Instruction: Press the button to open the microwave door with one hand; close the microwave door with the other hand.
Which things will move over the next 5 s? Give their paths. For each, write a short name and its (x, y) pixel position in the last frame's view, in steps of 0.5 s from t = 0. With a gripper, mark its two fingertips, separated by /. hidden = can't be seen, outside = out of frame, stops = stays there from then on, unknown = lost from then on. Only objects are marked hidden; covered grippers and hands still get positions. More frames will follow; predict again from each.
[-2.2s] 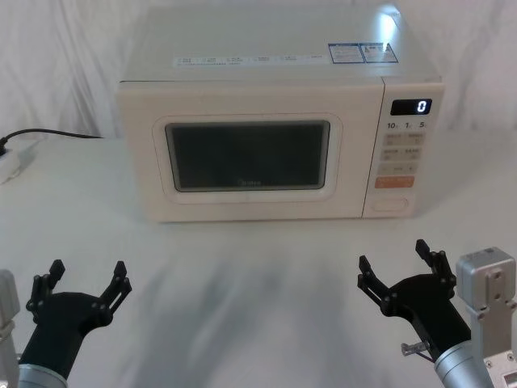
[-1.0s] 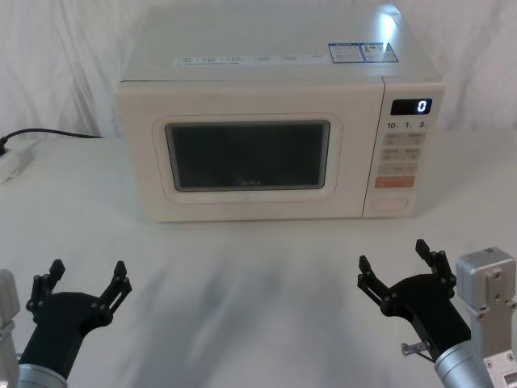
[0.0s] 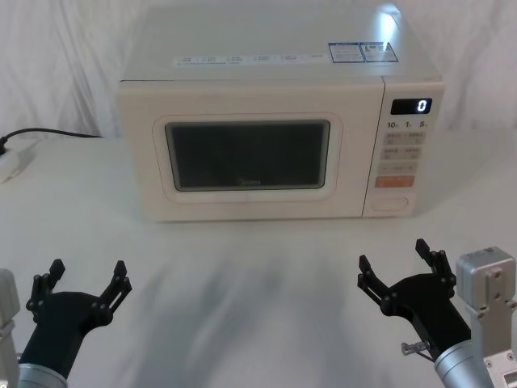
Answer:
robot's right gripper: (361, 251)/(416, 238) (364, 250)/(412, 238) (376, 247)/(400, 241) (389, 247)/(391, 247) (390, 247)/(391, 247) (392, 237)/(394, 236) (396, 219)/(398, 219) (397, 215)/(399, 214) (390, 217)/(392, 216) (390, 210)/(391, 210) (386, 206)/(388, 206)

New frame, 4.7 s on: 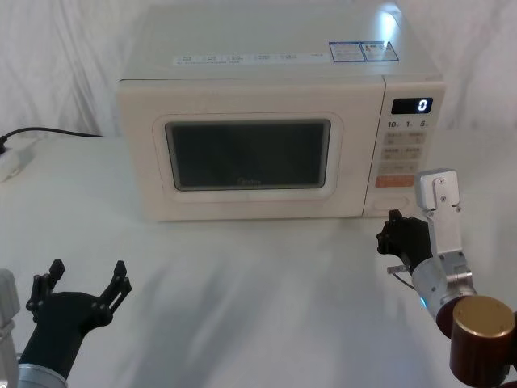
cream microwave door: (251, 150) (251, 150) (251, 150) (251, 150) (251, 150) (251, 150) (251, 150) (251, 150) (251, 150) (251, 150) (242, 178)
robot's right gripper: (390, 208)/(391, 208) (386, 205)/(387, 204) (392, 199)/(393, 199) (396, 200)/(397, 200) (393, 199)/(394, 199) (387, 198)/(389, 198) (386, 197)/(387, 197) (387, 199)/(388, 198) (389, 197)/(391, 196) (393, 195)/(395, 195) (394, 193)/(396, 192)

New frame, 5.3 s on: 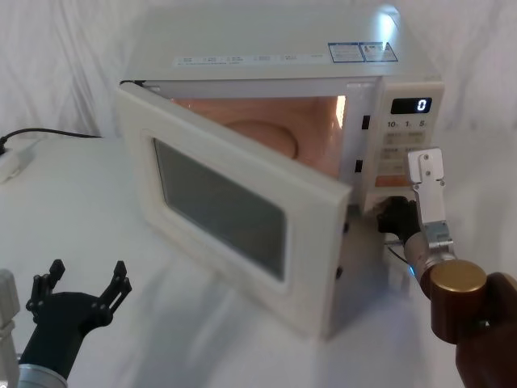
cream microwave door: (233, 207) (194, 232) (183, 234) stops
robot's right gripper: (394, 193)/(395, 193) (390, 202)/(391, 202) (382, 212)/(383, 212) (388, 206)/(390, 206) (427, 208)/(429, 208) (442, 225)/(446, 225) (431, 223)/(455, 222) (419, 223)/(467, 221) stops

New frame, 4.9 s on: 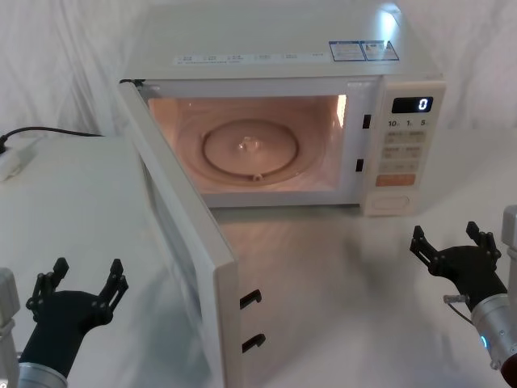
cream microwave door: (183, 233) (183, 233) (183, 233) (183, 233) (183, 233) (183, 233) (195, 227) (210, 219) (224, 212) (236, 197) (248, 181)
robot's left gripper: (60, 259)/(113, 260) (74, 260)/(99, 260) (84, 263)/(86, 263) (100, 249)/(101, 250) (101, 247)/(102, 247) (116, 245)/(117, 245) (156, 230)/(157, 231) (186, 198)/(188, 199) (217, 171)/(218, 171) (240, 157)/(241, 157) (246, 135)/(247, 136)

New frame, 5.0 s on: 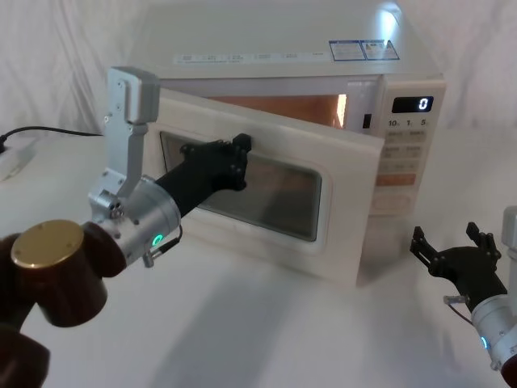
cream microwave door: (248, 181) (252, 167) (253, 158) (252, 153) stops
robot's left gripper: (246, 135)/(247, 136) (256, 124)/(257, 124) (267, 115)/(268, 115) (268, 105)/(269, 106) (268, 104)/(269, 105) (267, 104)/(268, 104) (266, 104)/(268, 104) (254, 113)/(256, 113) (186, 146)/(188, 146) (118, 196)/(121, 196) (86, 242)/(111, 242)

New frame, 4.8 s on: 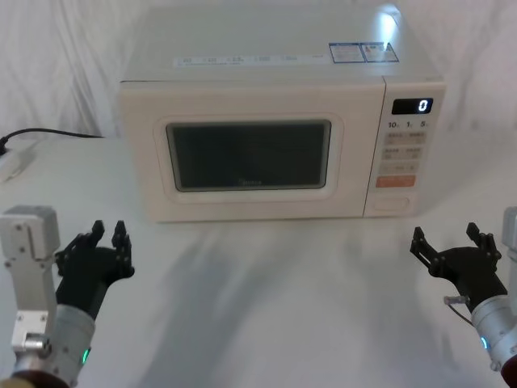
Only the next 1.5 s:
robot's left gripper: (98, 221)/(114, 222) (67, 259)/(109, 257) (61, 258)/(118, 255) (62, 257)/(119, 254)

